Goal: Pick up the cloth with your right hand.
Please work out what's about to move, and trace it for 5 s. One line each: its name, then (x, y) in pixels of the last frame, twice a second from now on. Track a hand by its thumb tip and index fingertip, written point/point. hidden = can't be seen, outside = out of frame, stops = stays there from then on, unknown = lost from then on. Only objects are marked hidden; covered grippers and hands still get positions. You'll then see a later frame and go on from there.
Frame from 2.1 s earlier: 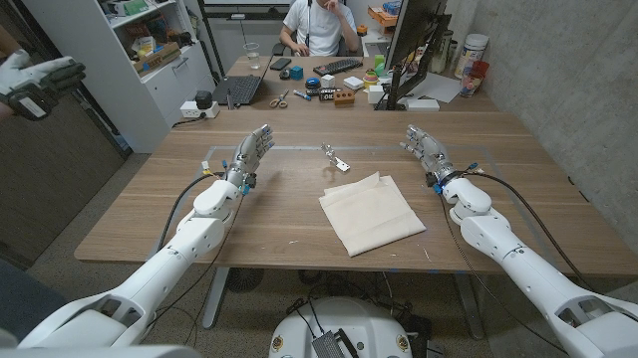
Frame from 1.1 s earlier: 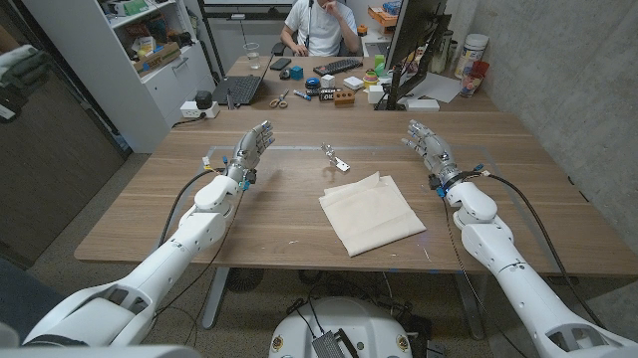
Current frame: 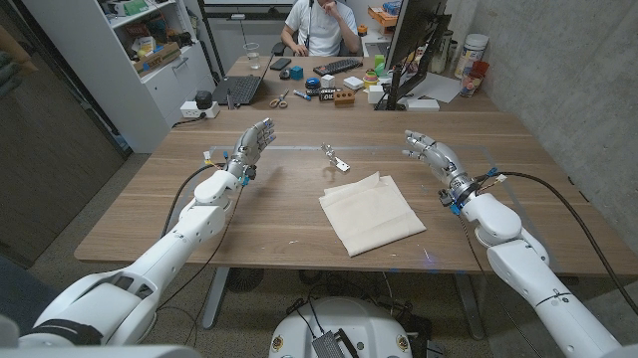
right robot hand: (403, 151)/(406, 132) (406, 159)/(407, 136) (408, 155)/(408, 138) (409, 157)/(408, 142) (407, 167)/(406, 148) (407, 181)/(406, 158) (408, 194)/(407, 166) (409, 206)/(405, 175) (409, 215)/(403, 181) (411, 222)/(401, 188) (414, 228)/(401, 192)

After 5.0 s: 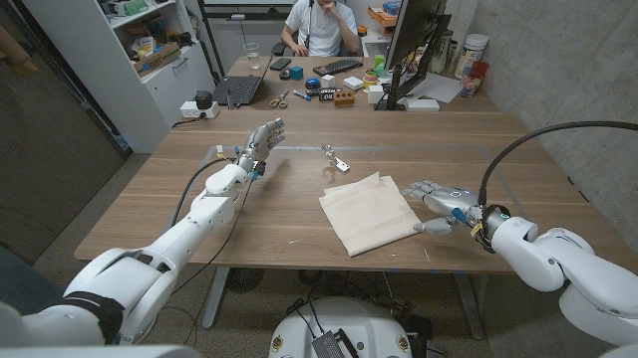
right robot hand: (414, 228)/(401, 192) (414, 231)/(401, 196) (414, 234)/(400, 199) (414, 236)/(400, 201) (415, 237)/(401, 203) (414, 236)/(400, 204) (413, 234)/(398, 205) (411, 233)/(397, 206) (410, 231)/(396, 208) (409, 230)/(396, 210) (409, 229)/(397, 213)

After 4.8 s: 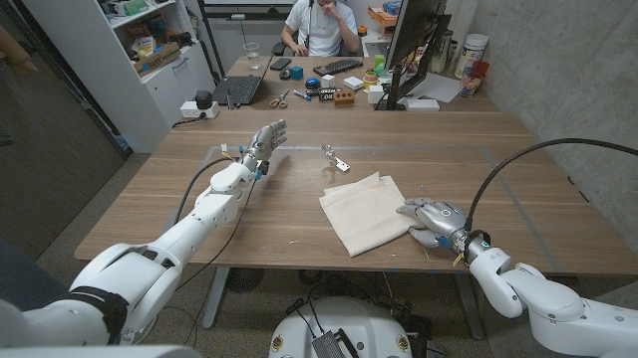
cream folded cloth: (370, 213) (369, 214) (368, 214) (367, 214) (367, 214) (367, 214) (367, 214) (369, 214) (372, 214) (380, 213) (388, 212)
right robot hand: (409, 230)/(397, 211) (409, 228)/(397, 216) (410, 226)/(397, 217) (409, 223)/(397, 217) (409, 221)/(397, 218) (409, 219)/(397, 217) (410, 216)/(399, 216) (411, 212)/(400, 212) (413, 207)/(403, 206) (417, 196)/(406, 195) (422, 185)/(410, 185)

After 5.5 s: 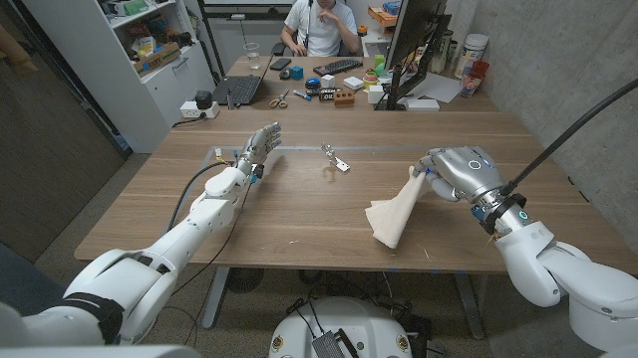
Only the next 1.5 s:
cream folded cloth: (396, 211) (401, 202) (406, 194) (411, 187)
right robot hand: (427, 174)/(414, 174) (431, 164)/(418, 164) (436, 154)/(423, 154) (440, 146)/(427, 146)
human hand on the right: (323, 13)/(319, 15) (322, 16)/(317, 20) (320, 20)/(315, 24) (319, 23)/(314, 28)

